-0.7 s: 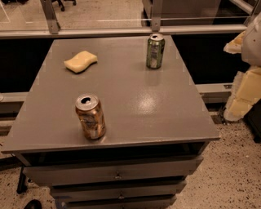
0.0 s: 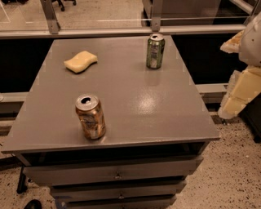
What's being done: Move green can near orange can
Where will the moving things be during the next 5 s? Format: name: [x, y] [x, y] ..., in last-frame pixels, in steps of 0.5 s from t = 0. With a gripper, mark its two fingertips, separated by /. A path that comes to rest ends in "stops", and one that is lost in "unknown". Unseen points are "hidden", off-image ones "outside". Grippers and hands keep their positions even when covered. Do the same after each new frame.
green can: [155, 51] [155, 51] [155, 51] [155, 51] [155, 51] [155, 51] [155, 51] [155, 51] [155, 51] [157, 49] [159, 46]
robot gripper: [223, 115]/[221, 49] [202, 106]/[206, 48] [181, 97]/[192, 47] [162, 84]/[179, 42] [151, 70]/[175, 35] [149, 64]/[177, 35] [147, 59]/[176, 36] [143, 56]/[172, 37] [143, 53]/[162, 40] [147, 49]/[156, 40] [149, 45]/[158, 37]

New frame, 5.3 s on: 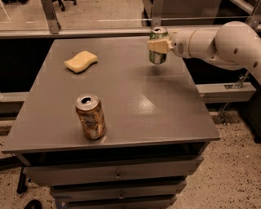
green can: [158, 45] [157, 44] [151, 53] [143, 66] [136, 79] [131, 93] [124, 106] [122, 111] [122, 113] [121, 111] [120, 111]
robot gripper: [148, 44]/[157, 36] [147, 44]/[156, 35] [141, 52]/[150, 43] [133, 66]/[142, 55] [124, 80]/[135, 67] [119, 95]/[129, 79] [112, 109]/[123, 91] [110, 116]/[121, 96] [111, 119]/[121, 97] [111, 121]/[122, 94] [113, 130]/[125, 87]

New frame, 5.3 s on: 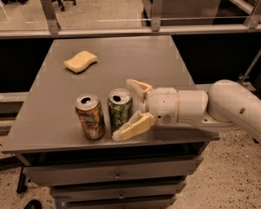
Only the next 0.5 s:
robot gripper: [115, 137]/[128, 82] [136, 116]/[151, 65]

